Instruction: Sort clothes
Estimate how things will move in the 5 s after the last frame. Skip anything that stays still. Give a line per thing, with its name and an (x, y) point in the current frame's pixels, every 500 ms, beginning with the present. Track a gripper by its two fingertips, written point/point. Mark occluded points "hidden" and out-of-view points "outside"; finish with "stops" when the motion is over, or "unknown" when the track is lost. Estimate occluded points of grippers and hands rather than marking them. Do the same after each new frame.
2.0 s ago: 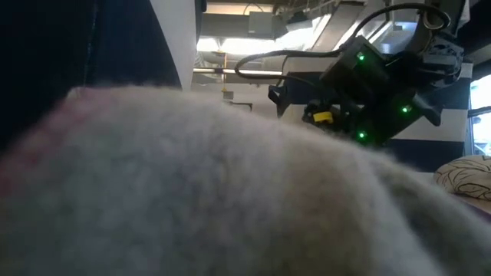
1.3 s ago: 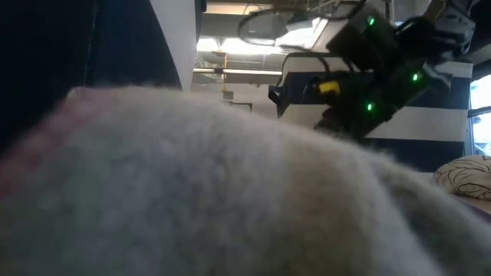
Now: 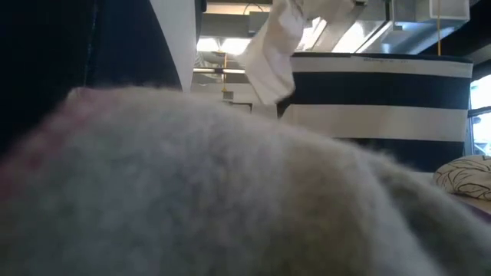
small white cloth: (282, 42) (317, 27) hidden hidden hidden hidden hidden hidden hidden hidden hidden
cream leaf-patterned garment: (467, 178) (467, 178) (467, 178) (467, 178) (467, 178) (467, 178) (467, 178) (467, 178) (467, 178) (467, 178) (456, 175)
black robot gripper: outside outside outside outside (363, 79)/(372, 81) (385, 61)/(397, 67) (407, 43)/(422, 52) (480, 126)/(489, 132) outside outside outside

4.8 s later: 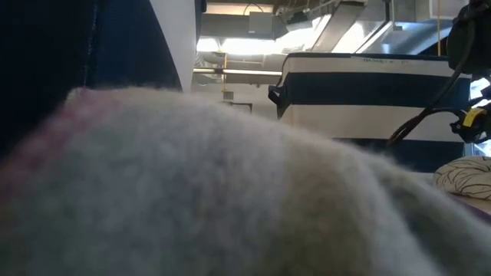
cream leaf-patterned garment: (467, 178) (440, 170) (351, 111) (301, 71) (330, 45) (343, 31) (351, 41) hidden hidden hidden hidden
black robot gripper: outside (445, 156)/(453, 158) (339, 8)/(344, 12) outside outside outside (351, 25)/(355, 28) (336, 75)/(344, 77) (332, 70)/(351, 70) (327, 22)/(338, 33) (320, 41)/(327, 46)

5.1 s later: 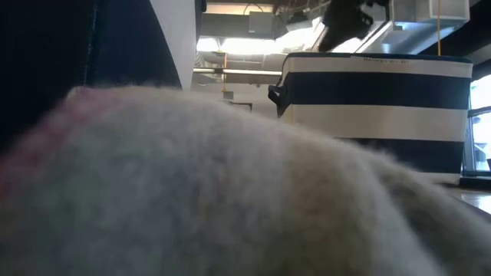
fuzzy white garment with pink trim: (215, 193) (215, 193) (209, 191) (230, 193) (304, 188) (349, 96) (327, 14) hidden hidden hidden hidden
black robot gripper: (319, 49)/(325, 51) (296, 113)/(318, 117) (274, 155)/(324, 165) (283, 176)/(332, 187) (315, 155)/(327, 159) (342, 87)/(350, 90) outside outside outside outside outside

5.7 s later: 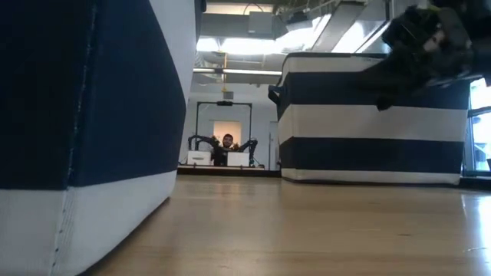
black robot gripper: (345, 81)/(351, 84) (379, 86)/(383, 89) (393, 67)/(396, 70) stops

